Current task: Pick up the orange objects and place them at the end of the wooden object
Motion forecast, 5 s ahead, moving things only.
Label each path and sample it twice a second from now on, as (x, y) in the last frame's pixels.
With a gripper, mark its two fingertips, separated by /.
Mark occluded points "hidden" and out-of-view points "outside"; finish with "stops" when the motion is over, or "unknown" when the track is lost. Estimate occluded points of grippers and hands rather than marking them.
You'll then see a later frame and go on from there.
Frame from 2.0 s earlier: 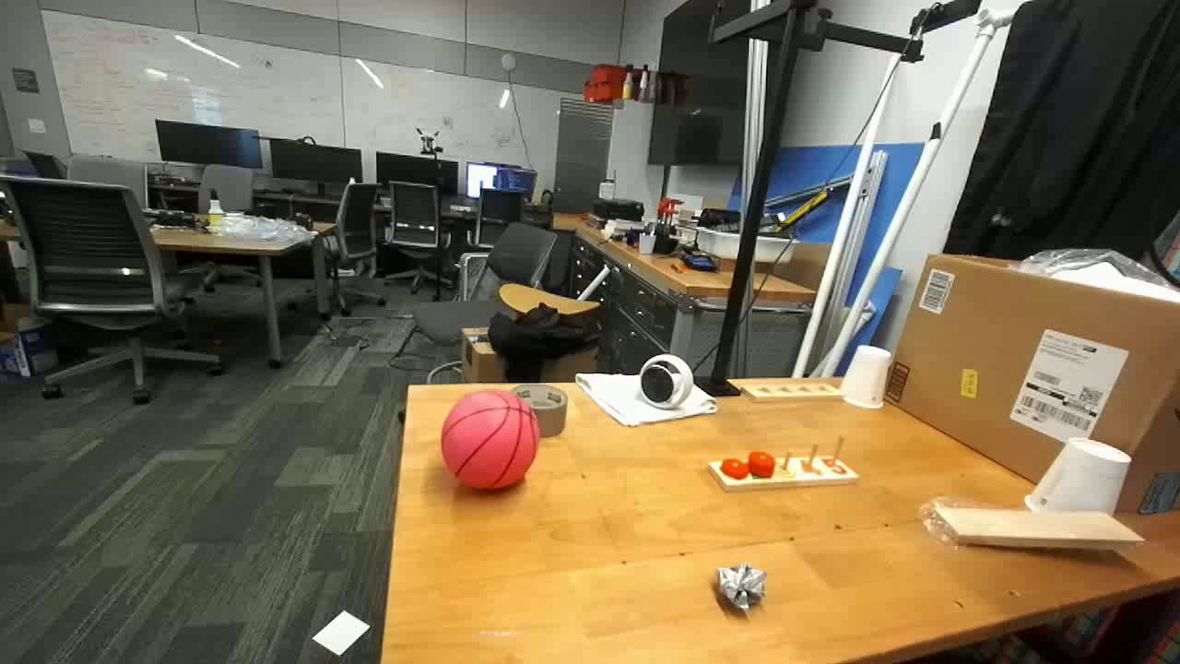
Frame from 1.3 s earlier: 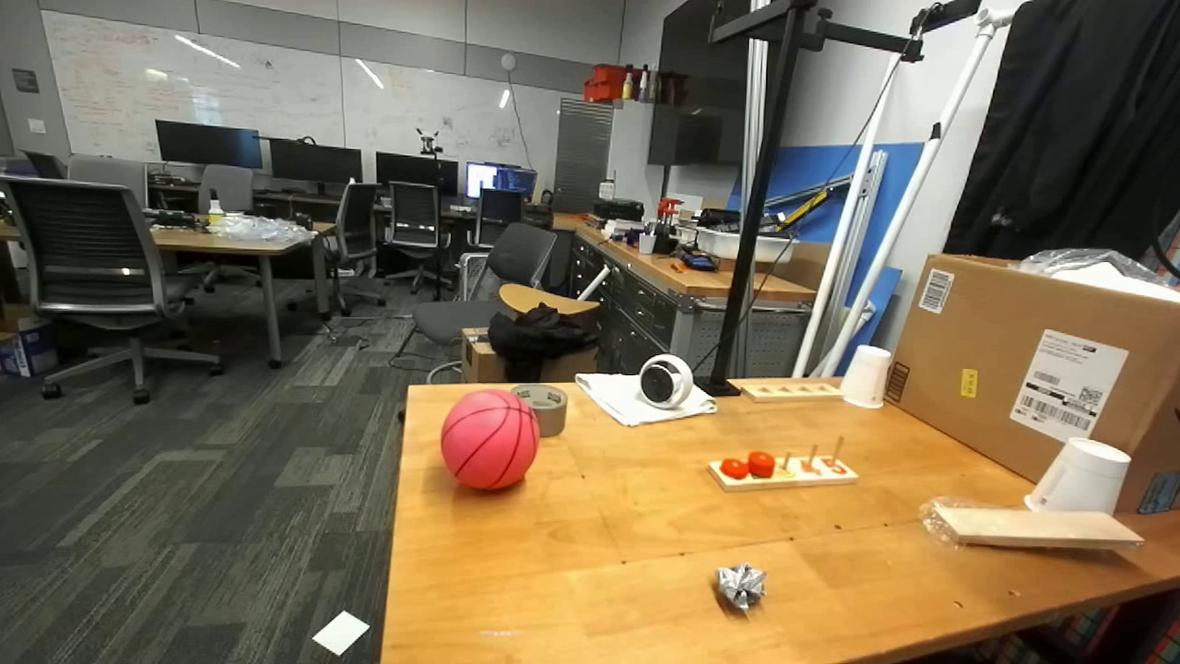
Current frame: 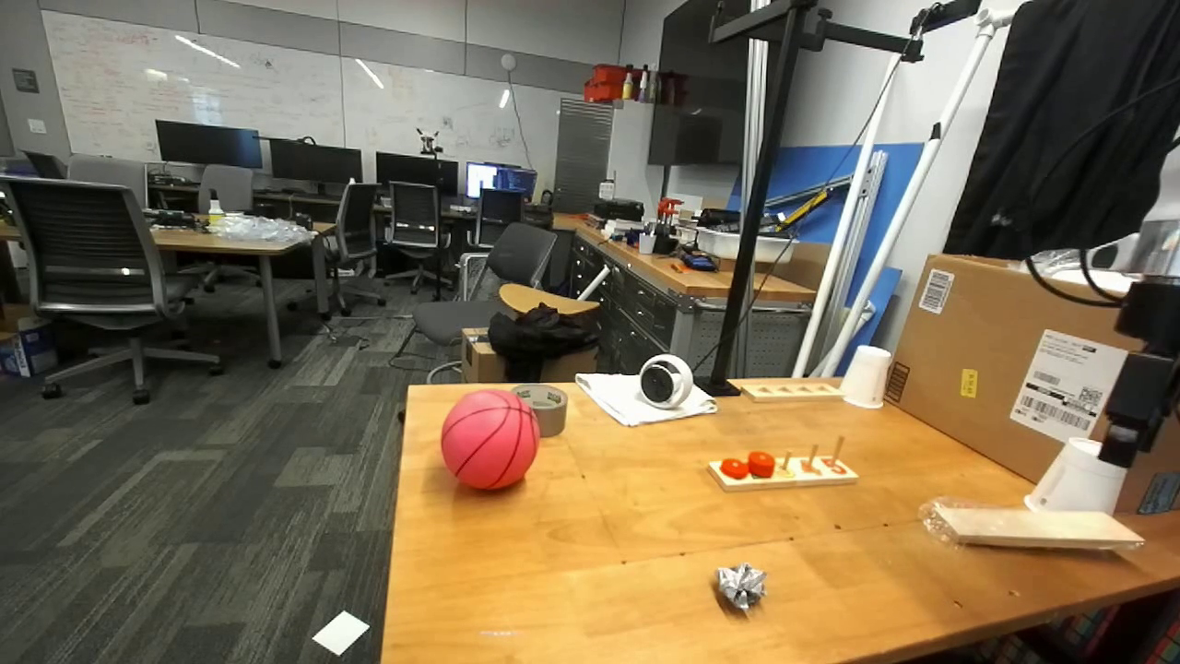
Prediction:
gripper: (1138, 446)/(1120, 462) (968, 416)/(970, 448) (854, 390)/(872, 427) (791, 397)/(828, 435) (765, 412)/(811, 451) (764, 414)/(811, 452) (748, 423)/(798, 460) (741, 428)/(792, 458) (736, 433)/(786, 460) stops

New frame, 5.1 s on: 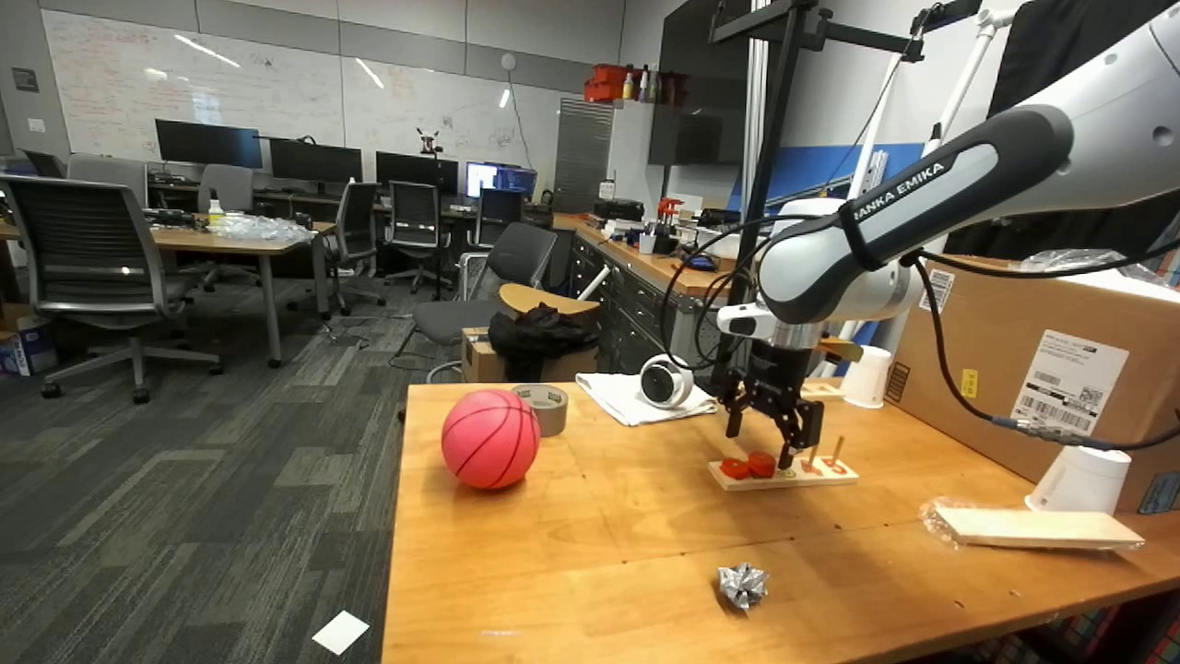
thick orange ring stack: (761, 463) (761, 463) (761, 463) (759, 464) (756, 465) (762, 440) (788, 415) (814, 411) (826, 417) (831, 421) (833, 426)
gripper: (735, 438)/(784, 466) (735, 446)/(785, 475) (736, 447)/(785, 477) (746, 464)/(769, 479) (743, 465)/(765, 479) (745, 443)/(767, 456) (775, 412)/(796, 426) (804, 411)/(825, 424) (817, 417)/(837, 430) stops

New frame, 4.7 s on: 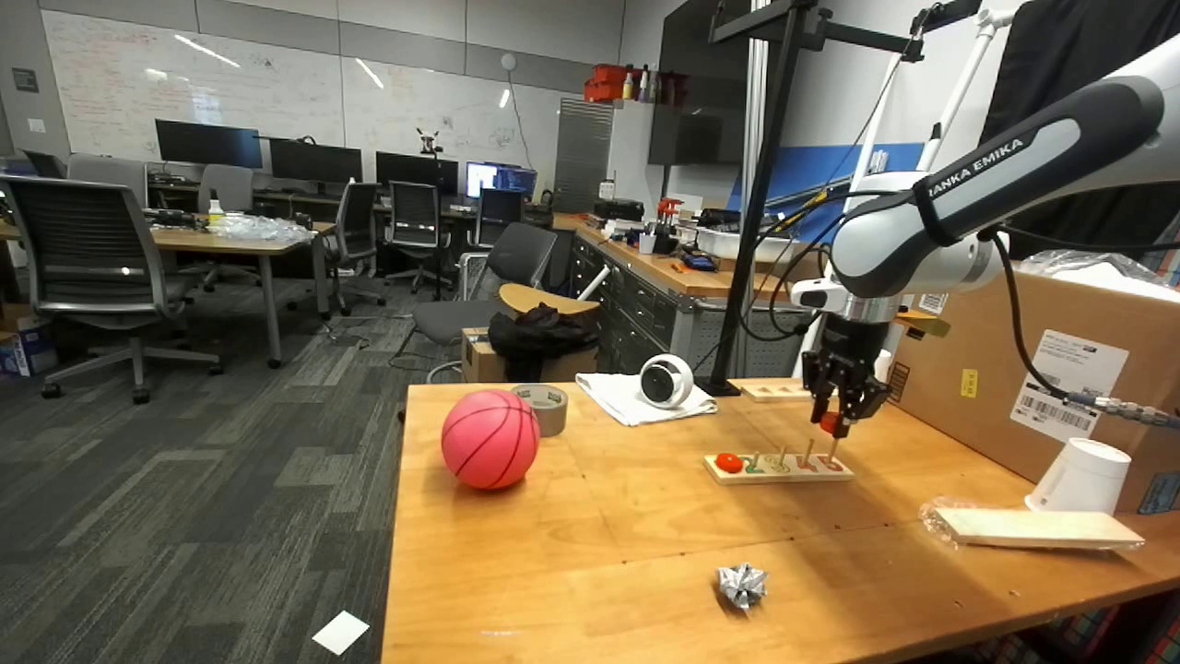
thick orange ring stack: (832, 422) (834, 428) (837, 433) (839, 440) (837, 457) stops
gripper: (819, 423)/(839, 436) (823, 424)/(843, 437) (825, 426)/(845, 439) (827, 443)/(849, 456) (815, 437)/(849, 459) (735, 402)/(778, 437) (686, 431)/(733, 467) (688, 436)/(734, 470) (701, 443)/(747, 475) (707, 445)/(749, 475) (717, 458)/(738, 472)

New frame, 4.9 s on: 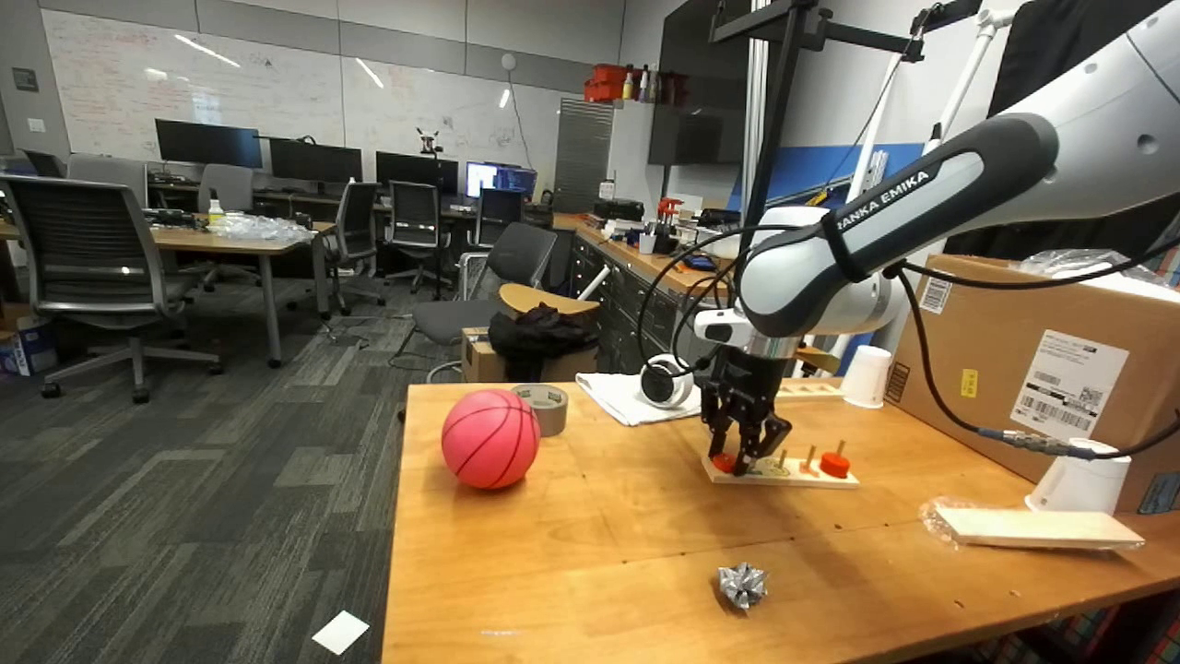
thin orange ring: (726, 463) (741, 448) (756, 434) (801, 413) (832, 413) (849, 423) (856, 430) (859, 437) stops
gripper: (716, 457)/(740, 474) (720, 458)/(740, 472) (743, 432)/(764, 446) (792, 409)/(811, 422) (824, 409)/(842, 422) (842, 419)/(860, 433) (856, 430)/(874, 444) stops

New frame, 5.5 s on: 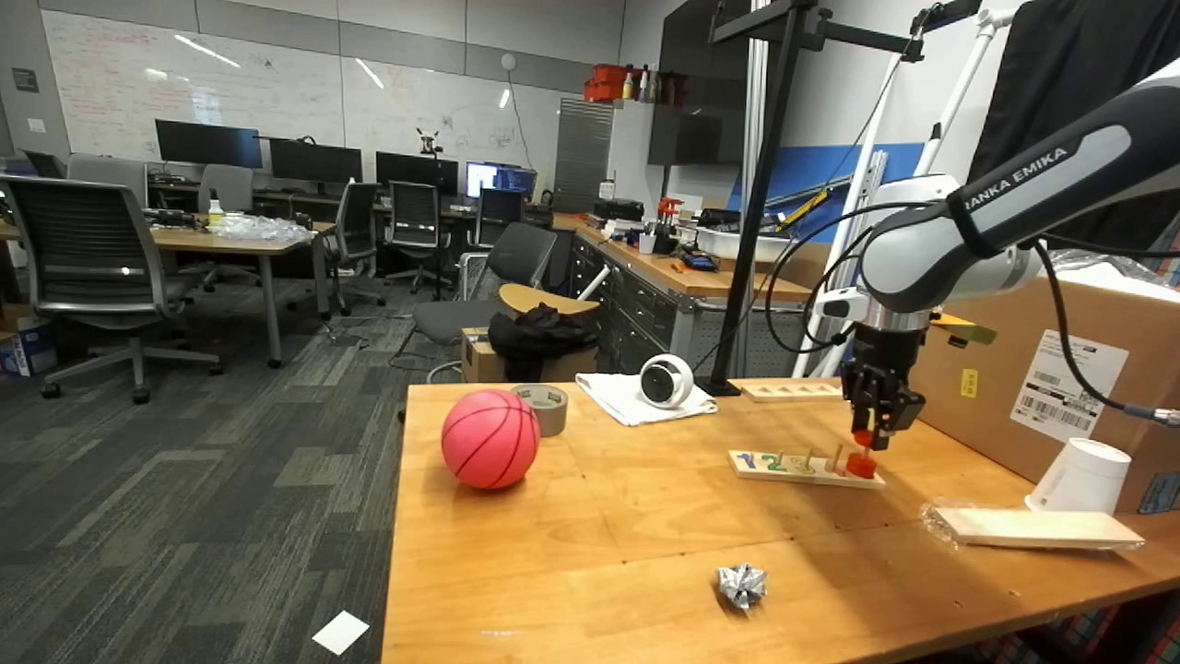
gripper: (861, 433)/(879, 447) (863, 432)/(881, 446) (866, 432)/(884, 446) (866, 432)/(883, 446) (865, 432)/(882, 446) (863, 430)/(880, 444) (867, 431)/(884, 445) (865, 440)/(883, 454) (854, 444)/(871, 458) (835, 420)/(865, 451) (794, 417)/(831, 455)

